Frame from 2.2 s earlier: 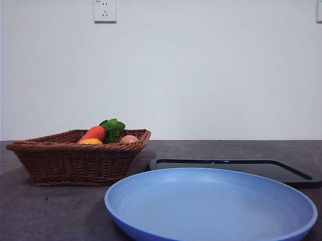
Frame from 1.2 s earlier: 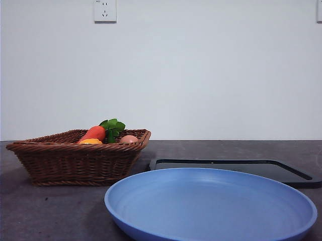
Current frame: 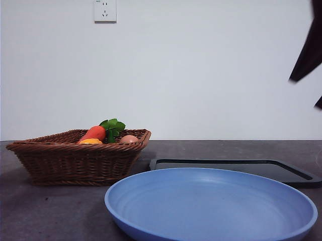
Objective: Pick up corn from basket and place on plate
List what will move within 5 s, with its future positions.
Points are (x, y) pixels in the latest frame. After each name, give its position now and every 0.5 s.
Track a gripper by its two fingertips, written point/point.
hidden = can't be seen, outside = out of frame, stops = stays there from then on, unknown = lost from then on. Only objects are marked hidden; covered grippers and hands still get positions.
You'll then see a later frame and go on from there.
blue plate: (211, 207) (211, 207) (210, 206) (219, 108) (233, 41) (233, 41) (230, 63) (208, 85) (186, 102) (188, 105) (193, 110)
orange-yellow corn cob: (91, 150) (91, 150) (91, 150) (91, 150) (91, 150) (88, 150) (83, 112) (127, 94) (176, 87) (187, 91) (205, 98)
left gripper: outside outside outside (9, 89)/(42, 57) (60, 127)/(96, 120) (68, 151)/(101, 148) (68, 113)/(99, 116) (110, 98)/(145, 100) (153, 94)/(195, 93) (152, 90)/(201, 82) (161, 60)/(200, 36)
right gripper: (291, 81)/(315, 107) (259, 178)/(285, 190) (266, 193)/(271, 196) (276, 100)/(281, 104) (294, 41)/(298, 45) (294, 39)/(298, 43) (288, 59)/(292, 63) (263, 81)/(267, 84) (239, 100)/(243, 102) (242, 103)/(245, 104) (245, 108)/(249, 110)

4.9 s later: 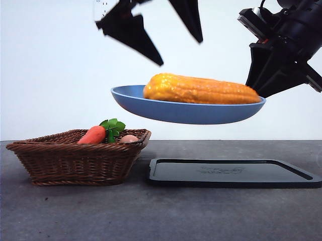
blue plate: (188, 104) (210, 131) (220, 154) (221, 162) stops
orange-yellow corn cob: (201, 91) (220, 125) (227, 150) (228, 156) stops
left gripper: (162, 64)/(200, 42) (161, 41)/(199, 14) (161, 36)/(199, 8) (161, 36)/(199, 8) (157, 37)/(194, 10) (162, 33)/(183, 18) (175, 22)/(179, 19) (188, 10)/(191, 8) outside outside outside
right gripper: (242, 103)/(245, 104) (259, 128)/(262, 129) (264, 150)/(267, 152) (260, 156)/(273, 164) (268, 95)/(285, 107) (277, 38)/(291, 49) (272, 31)/(276, 34) (257, 26)/(261, 29) (247, 22)/(251, 25) (240, 17)/(245, 21) (236, 14)/(242, 19)

